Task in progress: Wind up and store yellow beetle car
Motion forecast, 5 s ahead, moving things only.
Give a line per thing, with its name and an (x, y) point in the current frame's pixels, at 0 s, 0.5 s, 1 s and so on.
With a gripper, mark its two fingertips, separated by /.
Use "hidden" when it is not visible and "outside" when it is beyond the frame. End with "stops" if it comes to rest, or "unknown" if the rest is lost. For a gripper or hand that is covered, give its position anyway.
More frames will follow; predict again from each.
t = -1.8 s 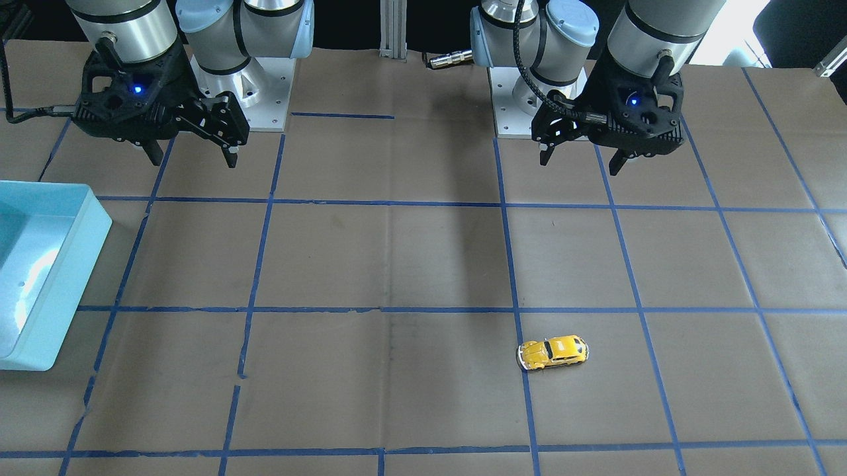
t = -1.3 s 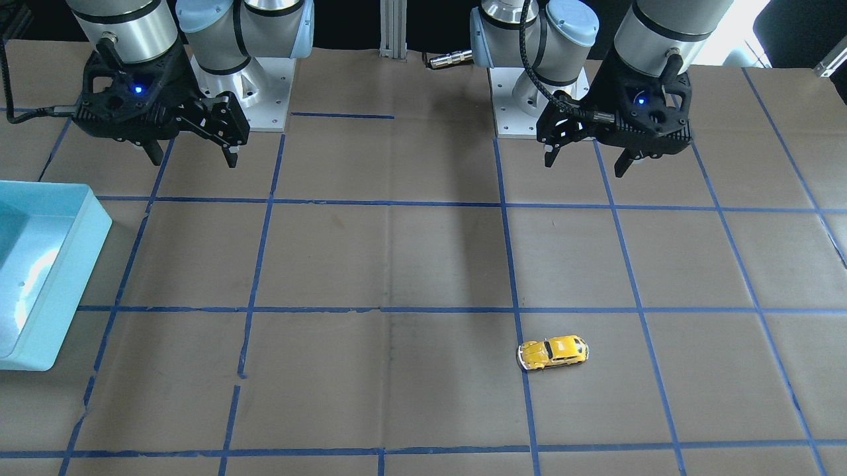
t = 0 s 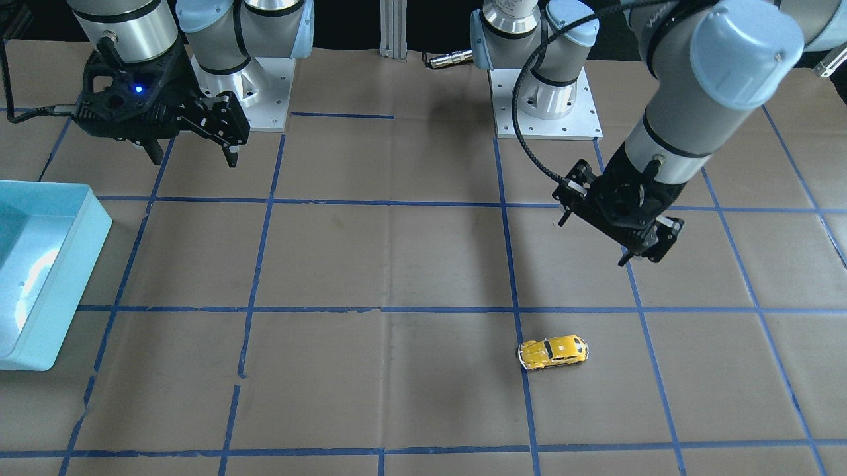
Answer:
yellow beetle car: (553, 352) (553, 352) (553, 352) (553, 351) (553, 350) (552, 348) (552, 345) (549, 334) (547, 324) (551, 320) (559, 320)
robot's left gripper: (616, 245)/(561, 213) (598, 343)/(566, 293) (570, 354)/(556, 304) (578, 375)/(566, 325) (570, 368)/(558, 320) (568, 363)/(558, 322) (566, 354)/(562, 330) (559, 337)/(557, 313) (557, 327)/(555, 304) (558, 330)/(556, 307) (568, 330)/(566, 307)

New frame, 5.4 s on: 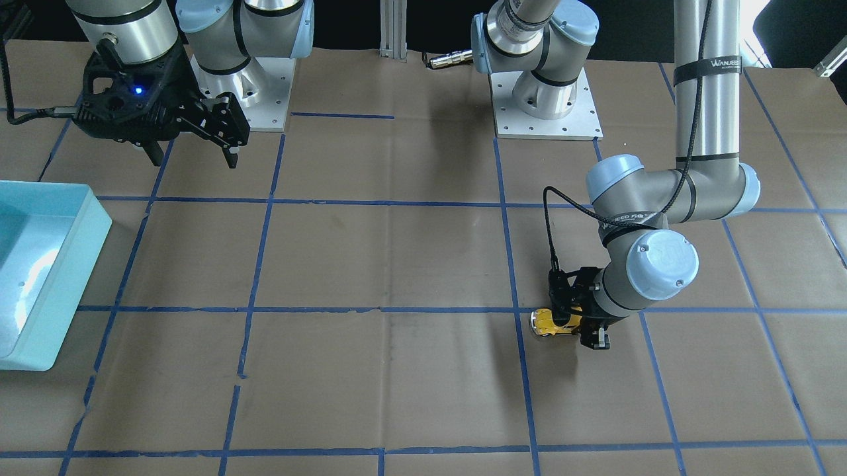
yellow beetle car: (565, 320) (576, 319) (588, 319) (598, 318) (607, 316) (615, 315) (622, 314) (628, 313) (618, 314) (605, 315) (573, 319)
robot's left gripper: (578, 329)/(575, 306) (589, 329)/(585, 306) (599, 329)/(595, 306) (608, 326)/(604, 303) (616, 324)/(612, 302) (624, 324)/(619, 301) (631, 324)/(626, 301) (639, 322)/(634, 300) (652, 325)/(645, 296) (667, 332)/(653, 286) (673, 321)/(645, 275)

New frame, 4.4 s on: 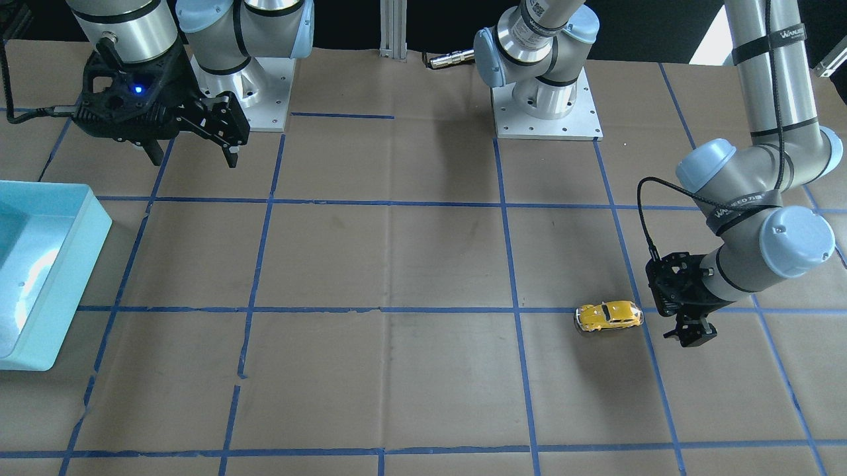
yellow beetle car: (609, 315) (576, 319) (546, 322) (519, 324) (493, 326) (488, 327) stops
robot's left gripper: (665, 333)/(652, 287) (673, 322)/(646, 276) (650, 310)/(606, 270) (608, 263)/(555, 237) (607, 184)/(549, 180) (596, 150)/(536, 153) (590, 150)/(530, 151) (593, 151)/(533, 149) (599, 150)/(538, 147) (620, 147)/(558, 144) (631, 150)/(569, 145)
robot's right gripper: (232, 164)/(163, 161) (232, 164)/(163, 162) (232, 164)/(163, 161) (232, 164)/(163, 161) (230, 167)/(161, 164) (231, 167)/(162, 167) (270, 177)/(203, 183) (329, 216)/(267, 214) (354, 250)/(300, 235) (349, 253)/(298, 233) (357, 263)/(335, 217)

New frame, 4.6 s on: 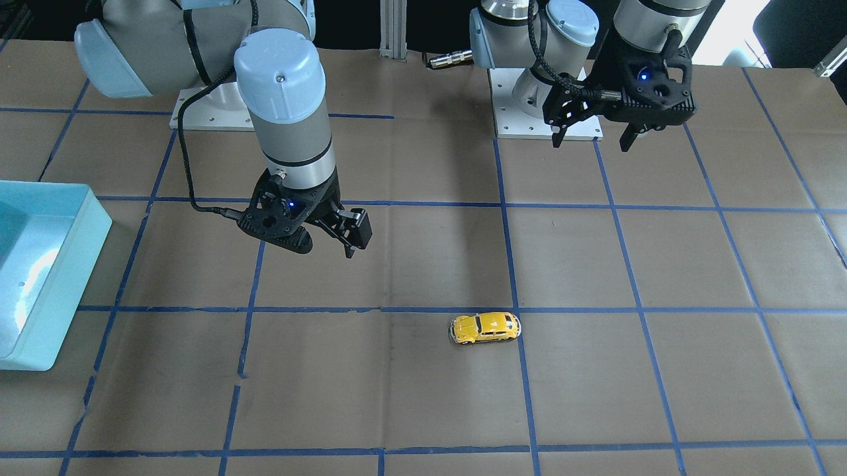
yellow beetle car: (484, 328) (484, 328) (483, 328) (482, 328) (481, 328) (480, 328) (479, 328) (479, 327) (479, 327) (481, 324) (464, 319)
robot's right gripper: (348, 254)/(299, 230) (364, 266)/(348, 219) (423, 290)/(418, 238) (449, 317)/(447, 267) (459, 334)/(456, 284) (460, 337)/(458, 288) (464, 340)/(461, 293) (469, 345)/(465, 298) (474, 343)/(469, 302) (474, 336)/(471, 311) (475, 331)/(468, 305)

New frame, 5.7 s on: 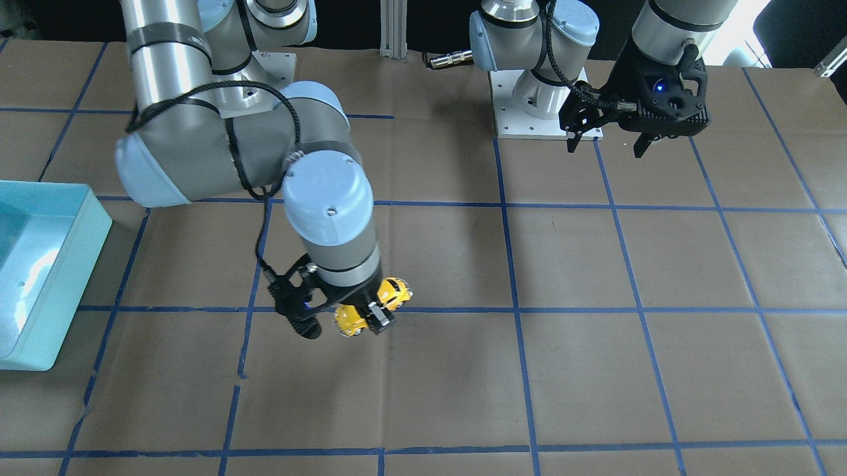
yellow beetle car: (372, 305) (218, 267) (94, 232) (47, 229) (20, 234) (2, 241) (9, 254) (13, 264) (14, 270) (14, 275) (15, 276)
robot's left gripper: (632, 153)/(572, 148) (631, 155)/(570, 150) (626, 162)/(566, 157) (622, 164)/(562, 158) (622, 163)/(563, 157) (623, 162)/(563, 157) (620, 154)/(559, 148) (605, 155)/(544, 147) stops
robot's right gripper: (378, 323)/(360, 301) (236, 289)/(212, 271) (103, 247)/(75, 234) (15, 220)/outside outside outside (20, 272)/outside (22, 277)/outside (18, 281)/outside (11, 283)/outside outside

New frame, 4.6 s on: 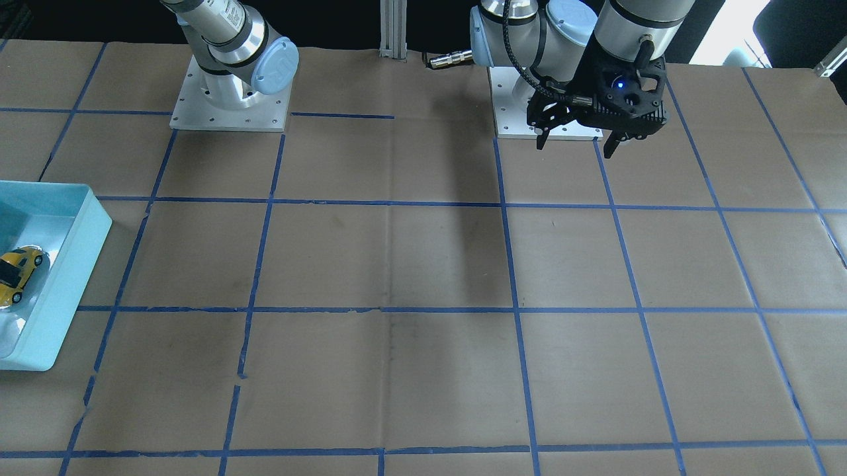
robot's right gripper: (4, 285)/outside outside outside (44, 220)/outside (200, 192)/(141, 164) (251, 169)/(187, 147) (246, 179)/(178, 162) (200, 185)/(123, 179) (200, 189)/(123, 185) (223, 183)/(151, 181) (222, 182)/(150, 179)

